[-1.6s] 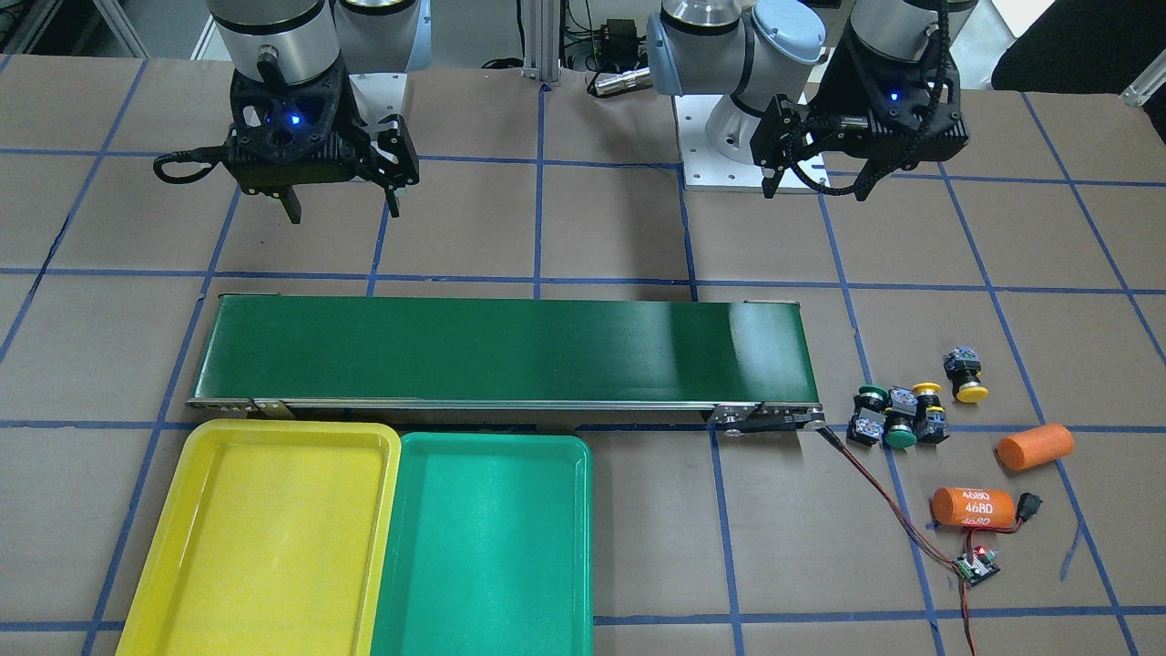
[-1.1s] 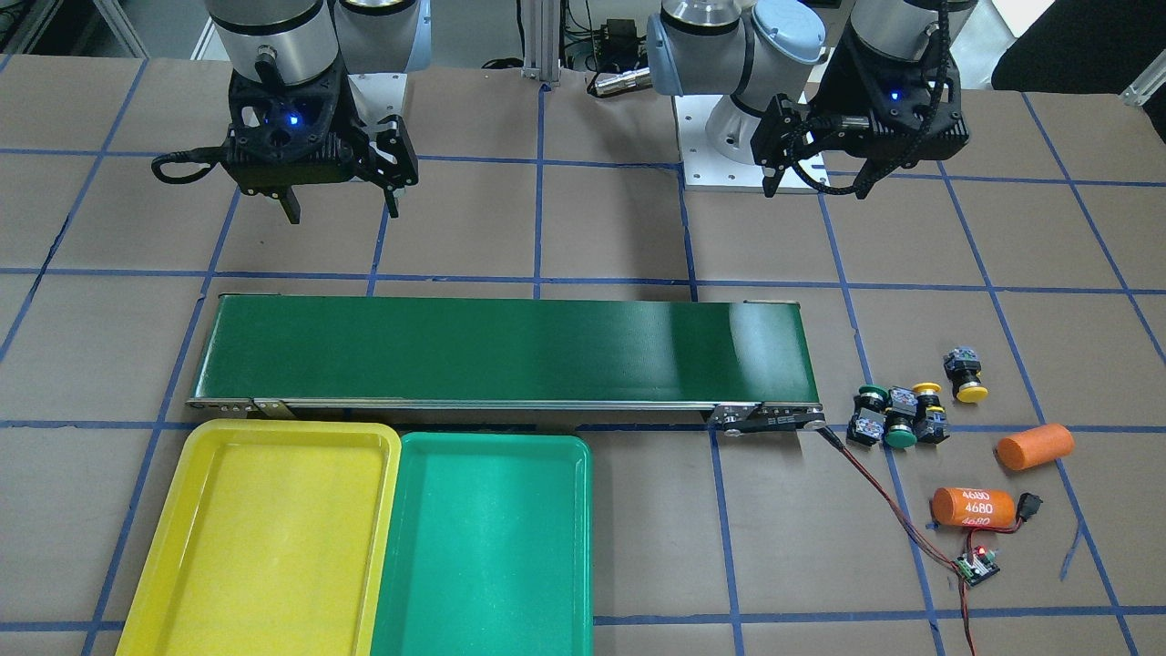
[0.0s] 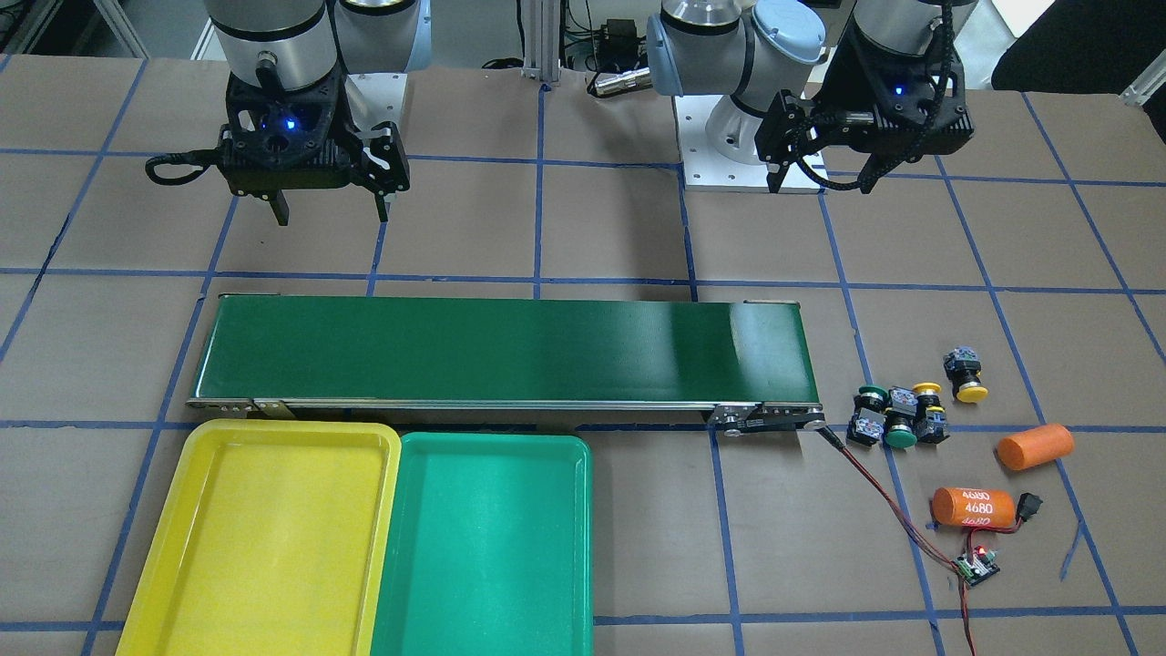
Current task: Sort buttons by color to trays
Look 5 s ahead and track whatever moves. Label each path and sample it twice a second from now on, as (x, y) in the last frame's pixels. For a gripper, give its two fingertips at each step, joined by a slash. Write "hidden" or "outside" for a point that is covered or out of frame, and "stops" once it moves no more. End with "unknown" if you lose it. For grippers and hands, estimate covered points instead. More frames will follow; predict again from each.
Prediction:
robot's left gripper: (857, 190)/(774, 189) (856, 184)/(774, 183) (865, 185)/(784, 186) (955, 220)/(885, 233) (1039, 280)/(979, 298) (1108, 355)/(1048, 371) (1096, 412)/(1041, 428) (1085, 433)/(1032, 447) (1076, 438)/(1023, 451) (1066, 441)/(1015, 454) (1058, 447)/(1009, 459)

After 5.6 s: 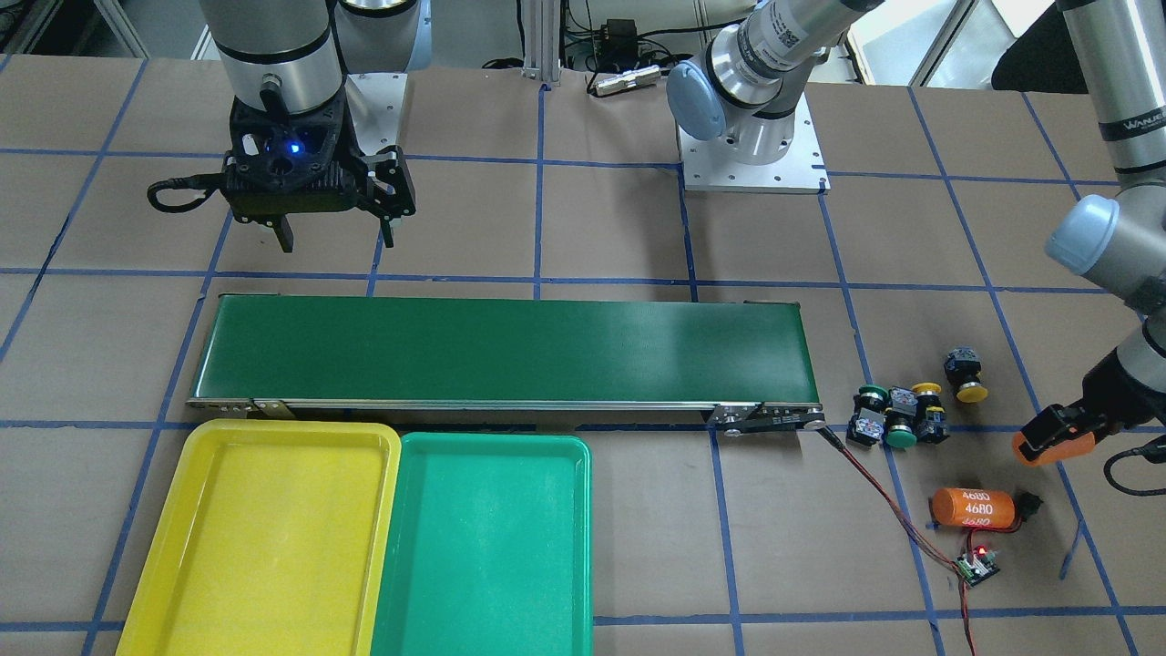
plain orange cylinder: (1053, 443) (1000, 459) (932, 433) (855, 383) (817, 361) (795, 352) (783, 347) (771, 345) (758, 344) (746, 343) (734, 343)
robot's left gripper: (1073, 446)/(1022, 456) (1032, 467)/(964, 468) (957, 456)/(888, 455) (878, 391)/(816, 387) (840, 359)/(782, 353) (817, 356)/(760, 348) (808, 352)/(751, 344) (821, 337)/(758, 328) (941, 349)/(873, 351) (1011, 420)/(942, 429) (1020, 483)/(953, 488)

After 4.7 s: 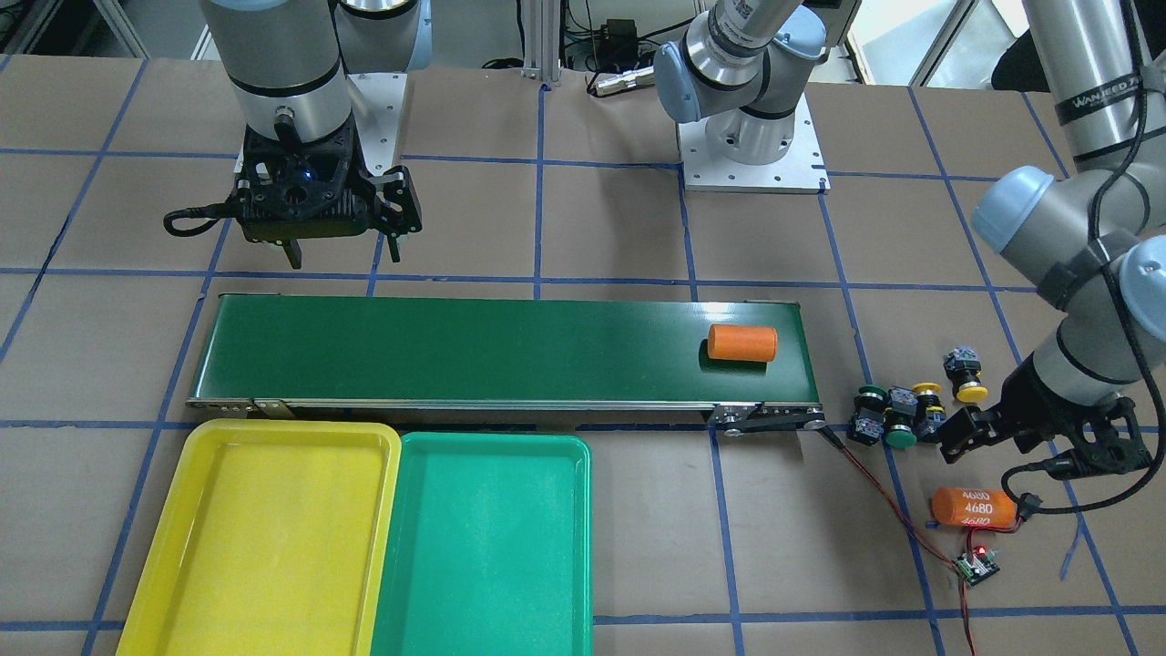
plain orange cylinder: (741, 343) (730, 343) (718, 344) (705, 346) (693, 346) (681, 346) (668, 346) (656, 346) (644, 346) (633, 346) (621, 346)
orange cylinder marked 4680: (973, 508) (973, 508) (973, 508) (973, 508) (973, 508) (970, 495) (966, 472) (962, 449) (885, 401) (807, 358) (791, 354)
robot's left gripper: (1014, 446)/(946, 455) (1023, 495)/(956, 498) (1028, 507)/(962, 504) (1024, 517)/(959, 512) (1013, 517)/(949, 512) (1003, 519)/(941, 513) (989, 515)/(932, 509) (985, 469)/(929, 463) (898, 397)/(840, 393) (827, 366)/(771, 363) (806, 359)/(752, 357)

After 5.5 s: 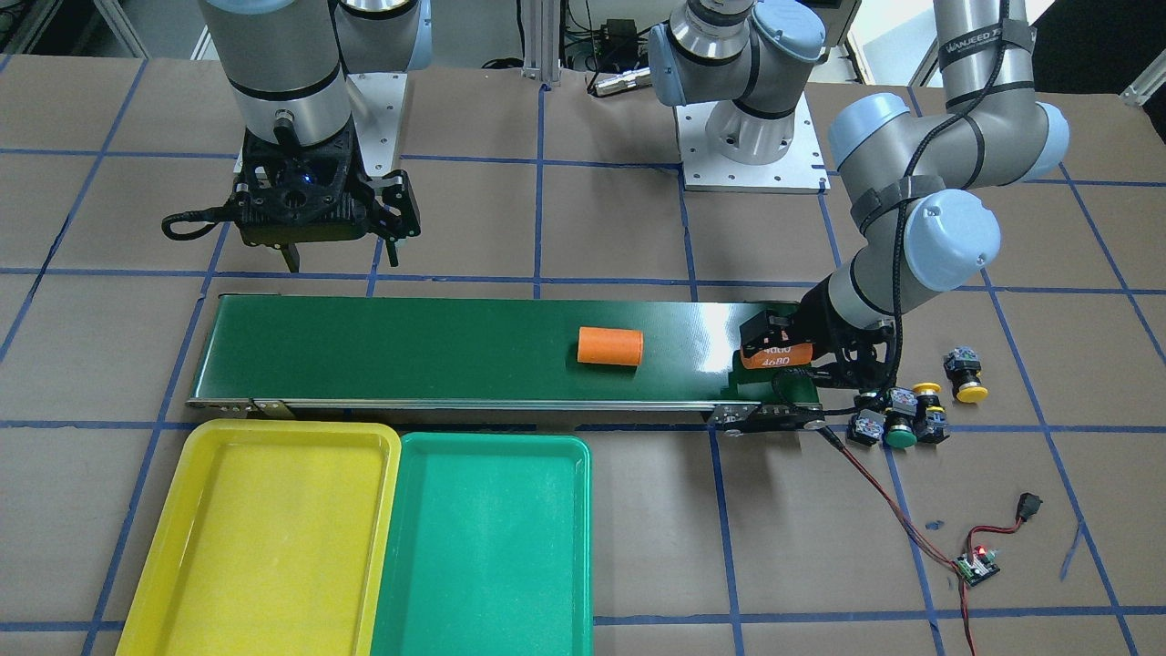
plain orange cylinder: (610, 346) (598, 346) (587, 346) (575, 346) (565, 346) (554, 346) (542, 346) (530, 346) (518, 346) (506, 346) (493, 345)
orange cylinder marked 4680: (776, 352) (764, 348) (752, 344) (742, 343) (732, 345) (721, 346) (710, 346) (699, 346) (688, 346) (677, 346) (665, 346)
yellow push button: (966, 375) (966, 375) (966, 375) (966, 375) (966, 375) (967, 375) (966, 374) (954, 370) (883, 359) (817, 353) (795, 354)
robot's left gripper: (805, 353)/(746, 351) (894, 341)/(827, 344) (1023, 333)/(960, 343) (1071, 362)/(1008, 366) (1022, 378)/(967, 380) (998, 384)/(947, 386) (976, 383)/(958, 384) (987, 388)/(966, 386) (888, 369)/(865, 368) (811, 358)/(789, 358) (794, 362)/(772, 362)

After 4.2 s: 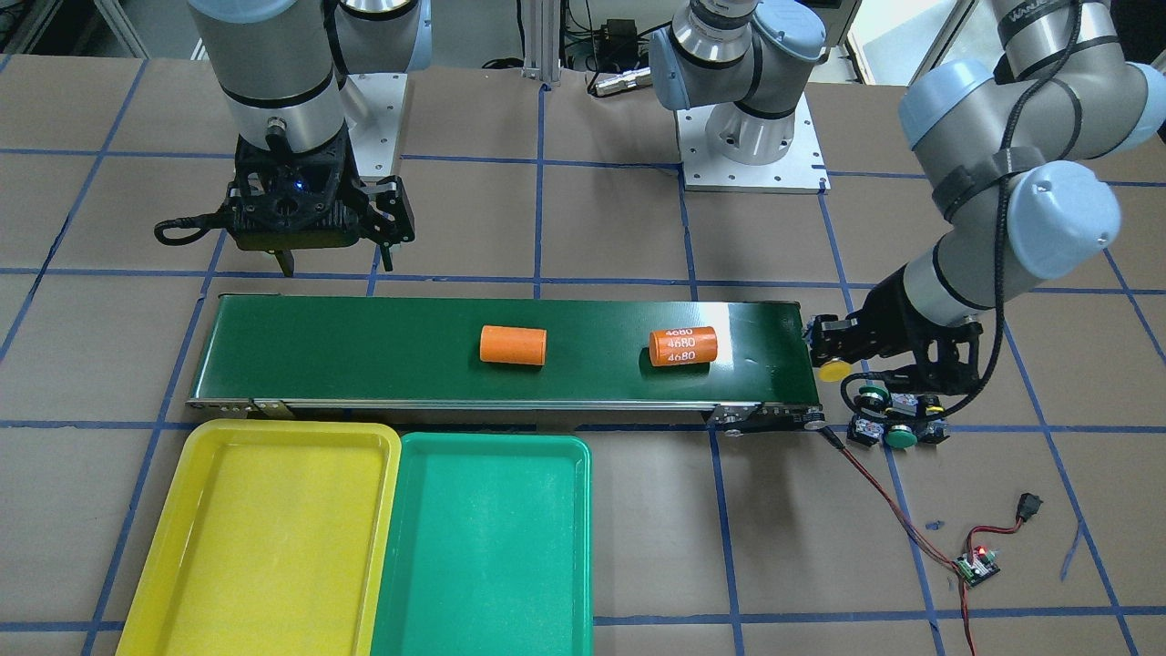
plain orange cylinder: (512, 346) (499, 346) (487, 345) (474, 344) (462, 344) (450, 344) (438, 344) (424, 344) (409, 344) (396, 344) (383, 343)
orange cylinder marked 4680: (683, 346) (671, 346) (659, 346) (647, 346) (635, 346) (623, 346) (611, 345) (597, 344) (584, 344) (571, 344) (558, 344)
yellow push button: (827, 352) (806, 353) (785, 355) (764, 357) (752, 357) (740, 357) (727, 357) (714, 357) (701, 357) (688, 357) (676, 356)
robot's left gripper: (836, 360)/(814, 360) (797, 358)/(776, 358) (806, 361)/(765, 361) (897, 368)/(831, 373) (1006, 375)/(939, 377) (1017, 398)/(958, 395) (982, 411)/(938, 407) (965, 417)/(923, 412) (958, 421)/(916, 415) (950, 421)/(922, 417) (954, 421)/(934, 418)

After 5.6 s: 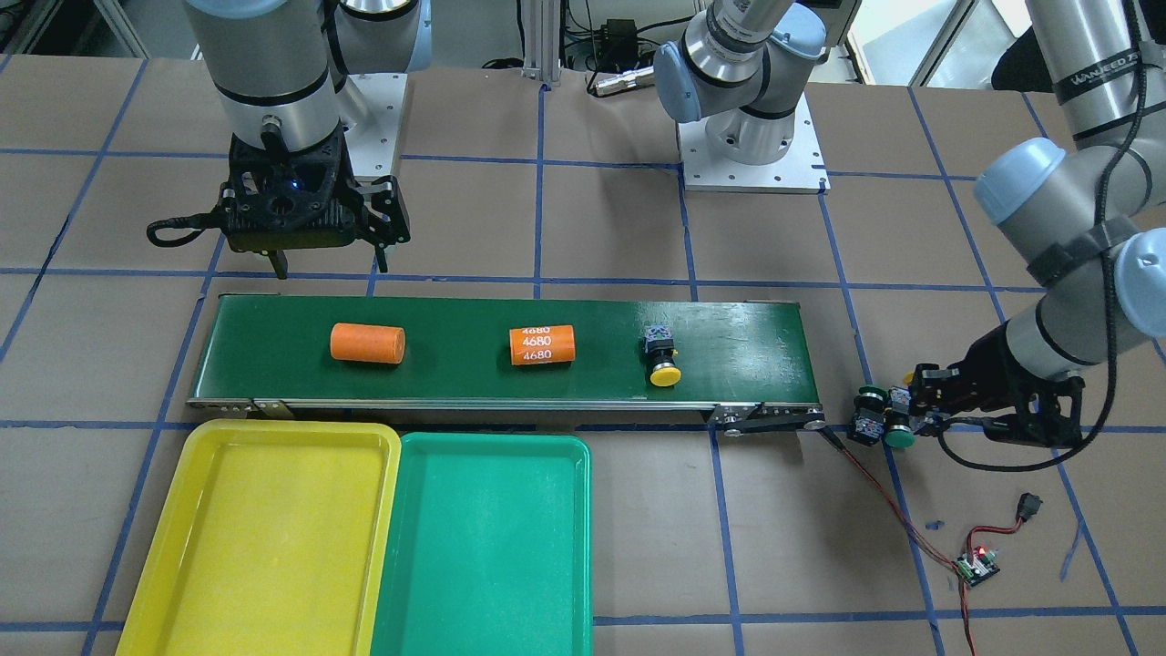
plain orange cylinder: (366, 343) (353, 343) (340, 342) (326, 342) (313, 341) (299, 341) (285, 341) (271, 341) (258, 341) (245, 341) (237, 341)
orange cylinder marked 4680: (541, 344) (528, 344) (514, 344) (501, 344) (488, 344) (475, 344) (461, 344) (449, 344) (436, 343) (423, 343) (415, 343)
yellow push button: (661, 355) (648, 355) (635, 355) (622, 355) (610, 355) (597, 355) (583, 355) (571, 355) (558, 355) (546, 355) (539, 355)
yellow push button: (924, 401) (851, 374) (799, 357) (785, 357) (772, 357) (759, 357) (746, 356) (733, 355) (722, 355) (709, 355) (701, 355)
robot's left gripper: (931, 411)/(909, 409) (836, 381)/(812, 380) (810, 362)/(787, 360) (822, 361)/(774, 357) (879, 370)/(811, 367) (982, 399)/(917, 396) (964, 415)/(917, 408) (942, 424)/(898, 415) (929, 429)/(886, 420) (919, 432)/(883, 424) (913, 432)/(890, 427)
robot's right gripper: (379, 268)/(288, 274) (379, 268)/(287, 274) (382, 265)/(290, 270) (382, 266)/(291, 272) (381, 267)/(288, 272) (363, 280)/(266, 282) (369, 277)/(272, 279) (406, 276)/(314, 280) (457, 293)/(371, 294) (521, 327)/(442, 326) (546, 356)/(479, 355)

